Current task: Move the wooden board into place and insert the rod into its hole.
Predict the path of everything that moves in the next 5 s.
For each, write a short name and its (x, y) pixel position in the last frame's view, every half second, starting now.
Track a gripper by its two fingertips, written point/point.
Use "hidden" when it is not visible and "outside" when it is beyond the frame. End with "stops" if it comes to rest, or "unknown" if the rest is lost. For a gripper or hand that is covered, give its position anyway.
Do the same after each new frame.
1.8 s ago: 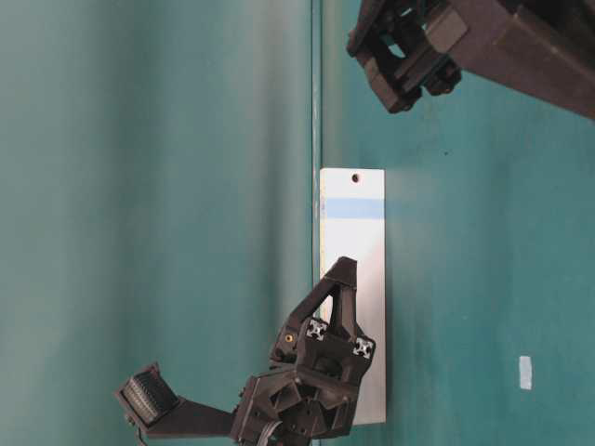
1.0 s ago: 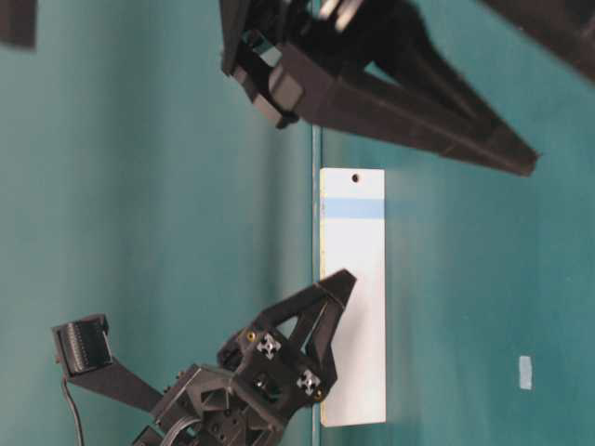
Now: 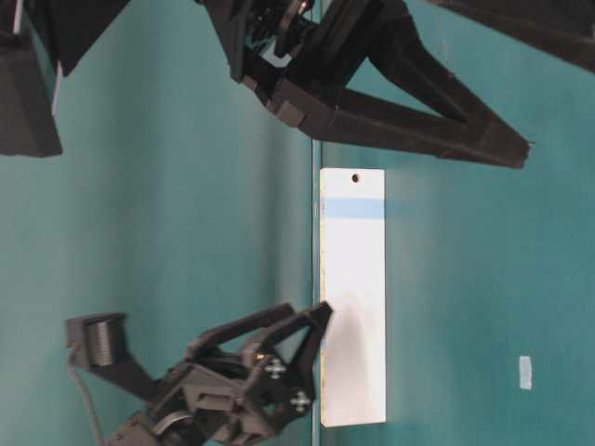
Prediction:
white wooden board with blue stripe: (353, 296) (353, 296) (352, 298) (351, 300) (330, 292) (308, 262) (318, 222) (375, 210) (434, 205) (456, 201) (469, 197)
left gripper: (329, 306)/(290, 307) (377, 308)/(335, 308) (377, 306)/(350, 307) (378, 304)/(365, 305) (359, 298)/(347, 299) (340, 265)/(330, 269) (357, 223)/(346, 230) (419, 213)/(406, 220) (478, 211)/(462, 219) (500, 207)/(483, 215) (514, 202)/(496, 211)
right gripper: (525, 156)/(593, 89) (516, 161)/(593, 99) (512, 166)/(593, 106) (509, 171)/(593, 113) (510, 165)/(593, 107) (506, 163)/(593, 105) (490, 138)/(593, 73) (500, 117)/(593, 57) (505, 114)/(593, 56) stops

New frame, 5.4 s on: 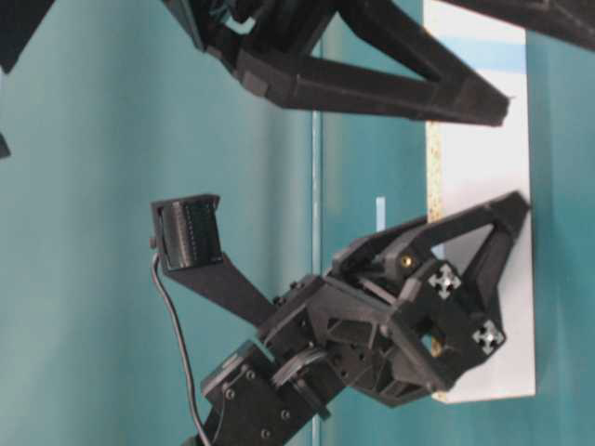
left gripper: (524, 198)/(506, 208) (489, 230)/(463, 235) (431, 280)/(403, 277) (388, 339)/(362, 332) (377, 383)/(352, 373) (380, 394)/(355, 384) stops
right gripper: (505, 112)/(593, 55) (534, 146)/(593, 108) (576, 194)/(593, 188) (593, 266)/(593, 282) (593, 313)/(593, 333) (593, 326)/(593, 342) (593, 335)/(593, 347) (593, 345)/(593, 351) (593, 362)/(593, 367) (593, 376)/(593, 381) (552, 340)/(553, 344)

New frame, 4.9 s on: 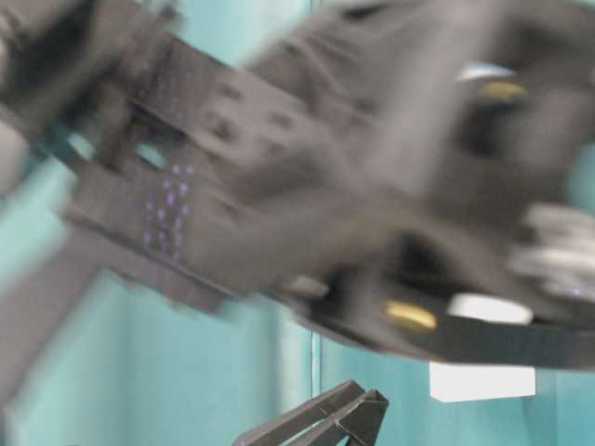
small wooden rod: hidden (383, 248) (318, 222) (335, 169) (353, 115) (372, 72) (391, 72) (405, 68) (421, 60) (420, 57) (420, 53)
left gripper: (382, 395)/(356, 384) (382, 395)/(356, 384) (382, 395)/(356, 384) (384, 376)/(358, 366) (386, 356)/(361, 348) (396, 325)/(368, 320) (444, 245)/(400, 244) (507, 242)/(454, 245) (502, 244)/(483, 250) stops
right gripper: (593, 353)/(593, 358) (376, 285)/(385, 289) (296, 253)/(305, 253) (311, 197)/(322, 194) (328, 140)/(340, 134) (346, 93)/(358, 85) (365, 94)/(379, 85) (380, 90)/(394, 81) (396, 85)/(412, 75) (396, 74)/(412, 64) (396, 63)/(412, 53)

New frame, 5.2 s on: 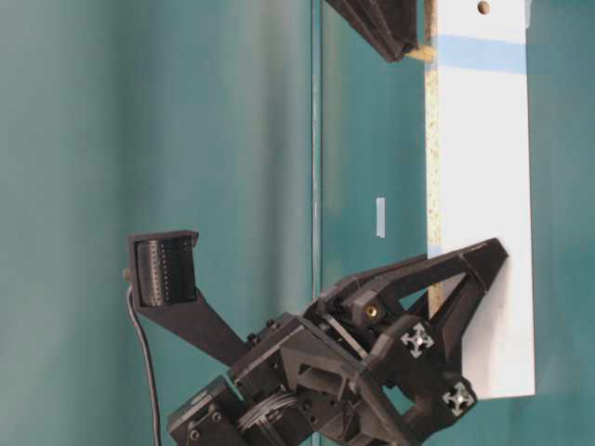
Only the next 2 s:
right gripper: (396, 59)/(412, 48) (411, 65)/(428, 54) (418, 69)/(434, 58) (419, 68)/(434, 56) (385, 54)/(413, 33)

